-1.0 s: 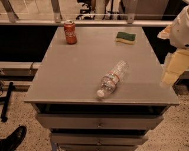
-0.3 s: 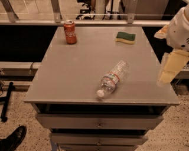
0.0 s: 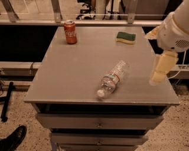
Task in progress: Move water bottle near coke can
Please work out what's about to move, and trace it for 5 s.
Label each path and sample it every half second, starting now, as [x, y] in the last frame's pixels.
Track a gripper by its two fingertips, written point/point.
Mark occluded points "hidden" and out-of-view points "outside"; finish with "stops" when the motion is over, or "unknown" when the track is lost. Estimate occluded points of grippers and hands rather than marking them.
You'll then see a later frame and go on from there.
clear plastic water bottle: [113, 78] [113, 78] [113, 78] [113, 78] [113, 78] [114, 76] [114, 72] [124, 63] [130, 55] [128, 54] [125, 49]
robot gripper with yellow fingers: [145, 37]/[153, 84] [132, 39]/[145, 84] [119, 44]/[140, 86] [115, 50]/[133, 86] [110, 56]/[126, 86] [109, 60]/[121, 83] [115, 60]/[123, 76] [127, 54]/[133, 68] [135, 47]/[138, 60] [133, 46]/[136, 60] [130, 42]/[133, 55]

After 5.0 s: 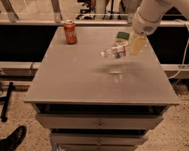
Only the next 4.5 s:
clear plastic water bottle: [125, 49] [120, 42] [111, 35] [100, 32] [89, 31] [85, 33] [82, 34] [80, 36] [83, 42] [83, 41]
robot gripper with yellow fingers: [130, 42]/[133, 55] [125, 35]/[128, 47] [115, 28]/[119, 39] [104, 25]/[107, 36] [94, 24]/[97, 35] [89, 26]/[92, 38] [86, 28]/[89, 39] [83, 25]/[88, 41] [80, 15]/[88, 46] [91, 12]/[95, 44]

